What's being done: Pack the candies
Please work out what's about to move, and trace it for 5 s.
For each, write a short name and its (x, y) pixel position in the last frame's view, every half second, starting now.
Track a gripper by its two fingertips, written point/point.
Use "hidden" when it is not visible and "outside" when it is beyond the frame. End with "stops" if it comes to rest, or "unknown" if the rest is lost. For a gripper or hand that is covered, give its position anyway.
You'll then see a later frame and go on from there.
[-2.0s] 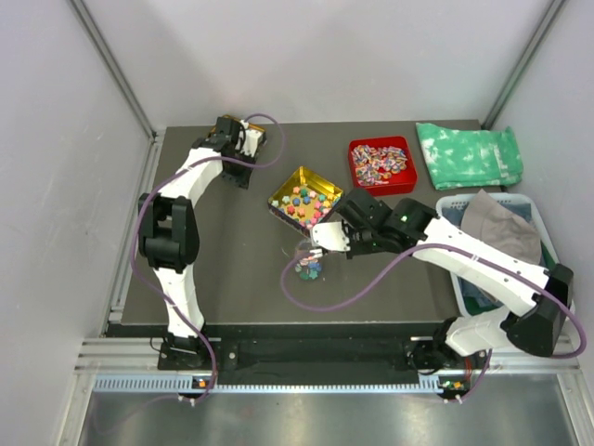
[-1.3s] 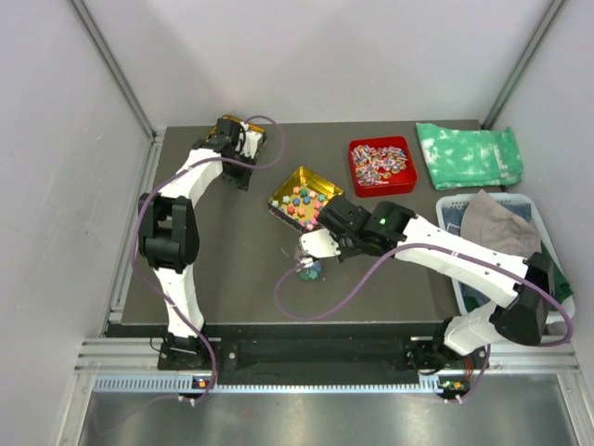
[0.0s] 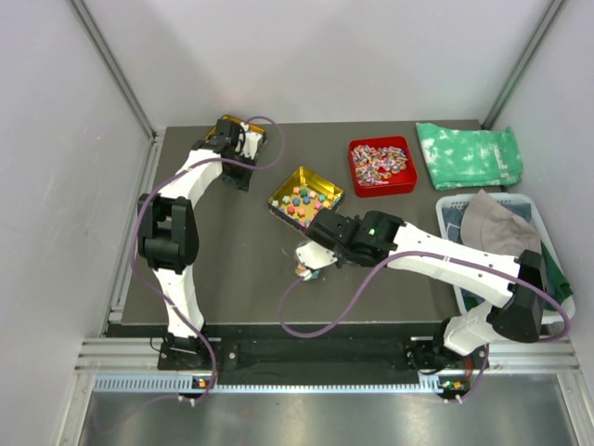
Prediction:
metal scoop: (324, 248) (322, 242) (327, 215) (331, 198) (332, 196) (333, 197) (332, 198) (331, 194) (336, 198) (336, 191) (335, 188)
robot's left gripper: (241, 188)/(247, 190) (241, 188)/(247, 191) (257, 190)/(263, 194) (259, 168)/(270, 174) (285, 174)/(295, 180) (290, 180)/(292, 182) (295, 177)/(295, 177) (296, 181)/(297, 181) (291, 177)/(300, 181) (310, 159)/(319, 163) (320, 166)/(328, 170)
robot's right gripper: (359, 228)/(358, 227) (356, 219)/(356, 218) (376, 183)/(376, 182) (377, 184)/(377, 183) (379, 183)/(379, 182) (381, 189)/(381, 187) (372, 184)/(372, 183) (376, 186)/(376, 185) (381, 203)/(381, 202) (375, 197)/(375, 196) (370, 191)/(371, 190)

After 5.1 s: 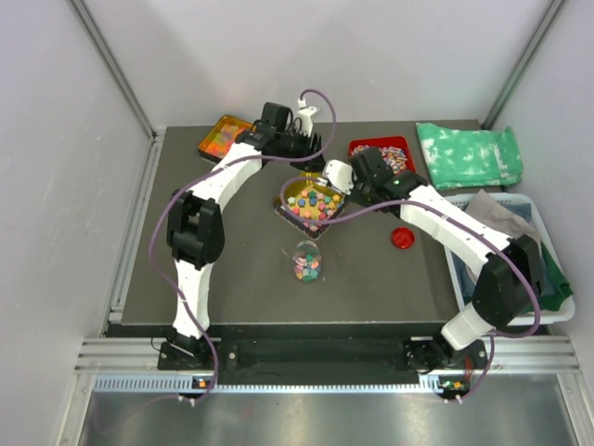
gold tin of star candies: (310, 203) (310, 203) (310, 203) (310, 203) (310, 203) (310, 203) (310, 203) (311, 202) (314, 200) (313, 194) (312, 187)
metal scoop: (335, 189) (334, 188) (333, 183) (334, 184) (337, 187) (337, 193) (334, 196) (327, 196) (322, 198) (319, 195) (317, 192)
robot's left gripper: (320, 166)/(328, 170) (321, 172)/(329, 176) (325, 175)/(333, 179) (318, 172)/(326, 176) (294, 168)/(304, 172) (293, 176)/(301, 181) (291, 185)/(296, 188) (295, 184)/(296, 185) (300, 182)/(301, 182) (302, 170)/(302, 171) (303, 163)/(303, 163)
robot's right gripper: (371, 195)/(371, 194) (370, 195)/(371, 194) (363, 187)/(364, 186) (366, 189)/(367, 188) (374, 184)/(374, 183) (377, 187)/(377, 185) (372, 188)/(372, 187) (365, 184)/(365, 183) (360, 188)/(360, 187) (362, 180)/(362, 179) (365, 178)/(365, 177)

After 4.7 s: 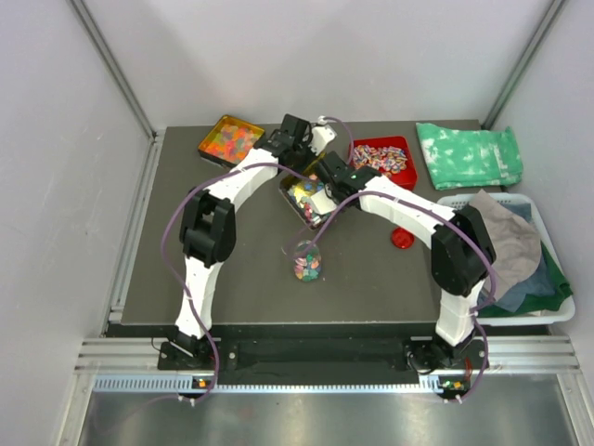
robot's right gripper: (366, 178)/(365, 177) (365, 178)/(364, 177) (356, 178)/(356, 177) (354, 188)/(354, 187) (357, 193)/(356, 192) (362, 197)/(361, 196) (350, 200)/(350, 200) (349, 202)/(348, 201) (343, 204)/(343, 203) (342, 208)/(342, 207) (339, 209)/(339, 208)

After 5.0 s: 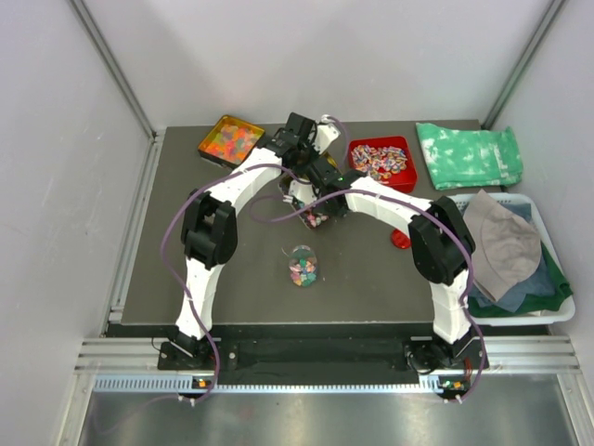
metal scoop: (311, 199) (311, 197) (311, 196) (315, 194) (319, 194) (324, 190) (329, 183) (332, 185) (336, 206) (343, 220) (338, 236)
robot's left gripper: (303, 166)/(304, 167) (303, 166)/(304, 167) (300, 168)/(301, 169) (297, 167)/(298, 168) (294, 171)/(295, 171) (292, 173)/(295, 176) (287, 161)/(308, 172) (271, 147)/(294, 158) (265, 160)/(287, 172) (250, 165)/(273, 177) (245, 172)/(267, 185)
robot's right gripper: (339, 209)/(339, 208) (332, 206)/(333, 205) (337, 206)/(337, 205) (342, 207)/(342, 206) (345, 208)/(345, 207) (345, 202)/(346, 201) (347, 195)/(348, 194) (349, 195)/(350, 194) (356, 215)/(356, 214) (367, 225)/(367, 224) (360, 237)/(360, 236)

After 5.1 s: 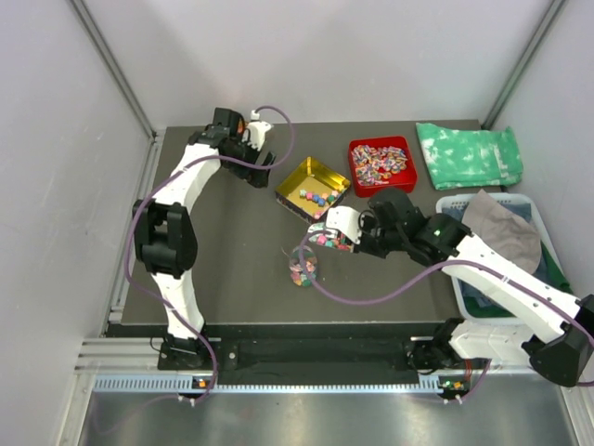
metal scoop: (337, 240) (332, 254) (330, 255) (327, 254) (325, 253) (324, 253) (323, 253) (322, 253) (322, 254) (322, 253) (321, 244)
robot's left gripper: (244, 171)/(266, 185) (242, 167)/(265, 181) (243, 175)/(265, 188) (244, 181)/(266, 194) (244, 183)/(267, 196) (245, 185)/(267, 197) (245, 186)/(267, 198) stops
robot's right gripper: (359, 241)/(359, 240) (359, 253)/(359, 251) (359, 252)/(359, 251) (357, 249)/(357, 248) (355, 245)/(355, 244) (354, 243)/(354, 242) (354, 242)/(354, 241) (353, 240)/(353, 239) (353, 238)/(352, 237) (353, 237)/(352, 236) (351, 229)/(351, 228)

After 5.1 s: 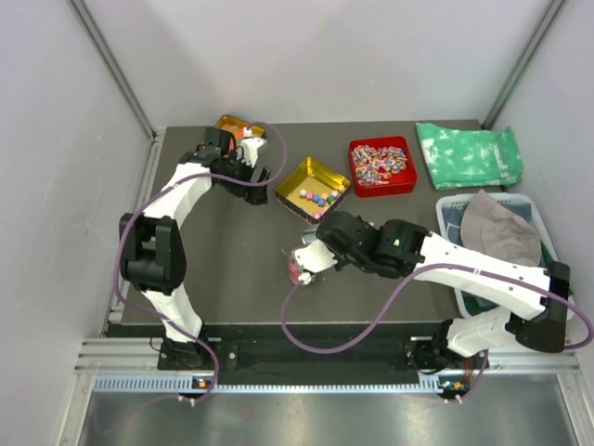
metal scoop: (321, 242) (331, 210) (329, 201) (326, 195) (327, 194) (327, 195) (326, 197) (326, 199) stops
robot's left gripper: (245, 189)/(267, 201) (268, 169)/(284, 180) (291, 169)/(300, 179) (302, 180)/(311, 192) (307, 186)/(311, 192) (312, 191)/(312, 191) (311, 193)/(311, 193) stops
robot's right gripper: (350, 226)/(350, 225) (365, 204)/(366, 203) (350, 207)/(350, 206) (345, 199)/(346, 198) (345, 199)/(346, 198) (348, 198)/(348, 197) (347, 199)/(348, 198) (347, 203)/(349, 200) (350, 204)/(352, 196) (350, 207)/(353, 196) (347, 211)/(350, 200)

